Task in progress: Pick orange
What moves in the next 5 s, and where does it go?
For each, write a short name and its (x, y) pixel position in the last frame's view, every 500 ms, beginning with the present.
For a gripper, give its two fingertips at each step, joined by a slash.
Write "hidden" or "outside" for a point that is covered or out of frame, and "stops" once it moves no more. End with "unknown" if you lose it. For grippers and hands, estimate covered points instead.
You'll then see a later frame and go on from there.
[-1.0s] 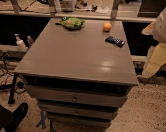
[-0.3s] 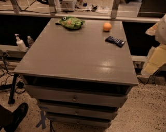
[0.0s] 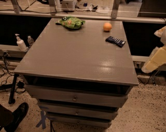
robot gripper with yellow fingers: (144, 70)/(156, 34) (147, 59)/(163, 31) (143, 51)/(164, 28) (131, 46)/(148, 27) (124, 44)/(140, 26) (119, 40)/(135, 23) (114, 35)/(131, 21) (109, 32)/(126, 19) (106, 32)/(122, 20) (103, 32)/(118, 21) (102, 31)/(112, 23)

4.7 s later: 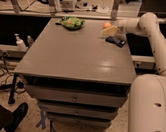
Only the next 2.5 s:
orange: (107, 27) (107, 27) (106, 27) (105, 25) (105, 23) (105, 21)
robot gripper with yellow fingers: (102, 32)/(116, 22) (103, 30)/(109, 23) (102, 29)/(106, 24) (102, 27)/(104, 23) (101, 25)/(103, 20) (101, 23)/(103, 19)

